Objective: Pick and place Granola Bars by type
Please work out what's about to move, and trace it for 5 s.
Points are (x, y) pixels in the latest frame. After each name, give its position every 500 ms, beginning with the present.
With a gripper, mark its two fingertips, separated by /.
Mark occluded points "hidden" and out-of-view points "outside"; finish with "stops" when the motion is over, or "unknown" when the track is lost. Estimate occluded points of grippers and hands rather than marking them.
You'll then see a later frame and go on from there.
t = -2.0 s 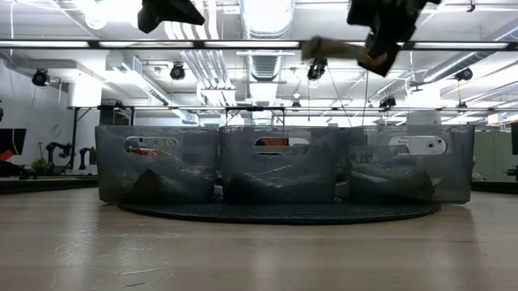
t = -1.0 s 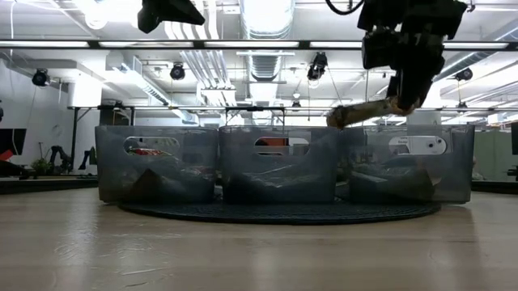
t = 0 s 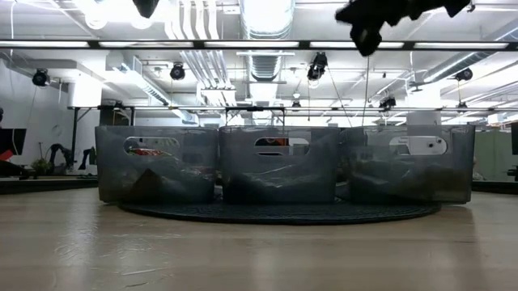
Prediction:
robot's left gripper: outside (190, 11)/(190, 11) (185, 12)/(185, 12) (183, 22)/(183, 22) (188, 33)/(188, 33) (184, 71)/(184, 71) (168, 91)/(168, 91) (151, 97)/(151, 97) (144, 84)/(144, 84) (146, 95)/(146, 95) (147, 94)/(147, 94)
robot's right gripper: (336, 21)/(336, 21) (357, 22)/(357, 22) (391, 18)/(391, 18) (418, 7)/(418, 7) (406, 22)/(406, 22) (391, 54)/(391, 54) (386, 65)/(386, 65) (386, 71)/(386, 71) (398, 66)/(398, 66) (396, 67)/(396, 67) (409, 39)/(409, 39)

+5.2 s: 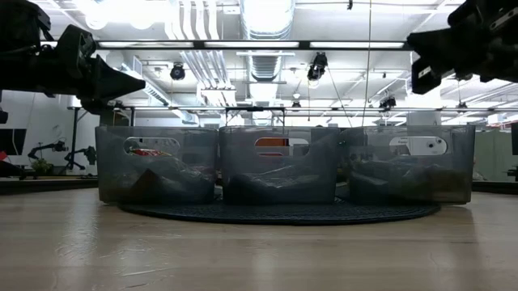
robot's left gripper: (147, 94)/(147, 94) (146, 94)/(146, 94) (146, 95)/(146, 95) (146, 96)/(146, 96) (147, 84)/(147, 84) (140, 77)/(140, 77) (126, 92)/(126, 92) (131, 93)/(131, 93) stops
robot's right gripper: (408, 38)/(408, 38) (415, 39)/(415, 39) (415, 43)/(415, 43) (416, 47)/(416, 47) (423, 40)/(423, 40) (423, 40)/(423, 40) (422, 49)/(422, 49) (422, 54)/(422, 54) stops

